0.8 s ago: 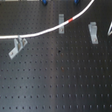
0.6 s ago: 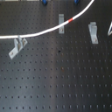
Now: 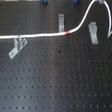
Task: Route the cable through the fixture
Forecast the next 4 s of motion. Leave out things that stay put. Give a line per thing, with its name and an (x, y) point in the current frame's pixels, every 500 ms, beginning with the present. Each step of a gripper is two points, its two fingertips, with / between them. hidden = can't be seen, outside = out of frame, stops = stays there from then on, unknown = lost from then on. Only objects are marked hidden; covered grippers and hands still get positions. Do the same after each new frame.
white cable with red band: (73, 31) (70, 31) (63, 32) (60, 26) (59, 23) (59, 24) (58, 26) (59, 27) (58, 28)
robot gripper: (102, 3)/(101, 1) (99, 7)/(99, 5) (87, 12)/(87, 9) (84, 10)/(84, 8) (80, 10)/(80, 7) (79, 11)/(79, 8) (80, 14)/(80, 11) (80, 19)/(80, 16) (80, 23)/(80, 20)

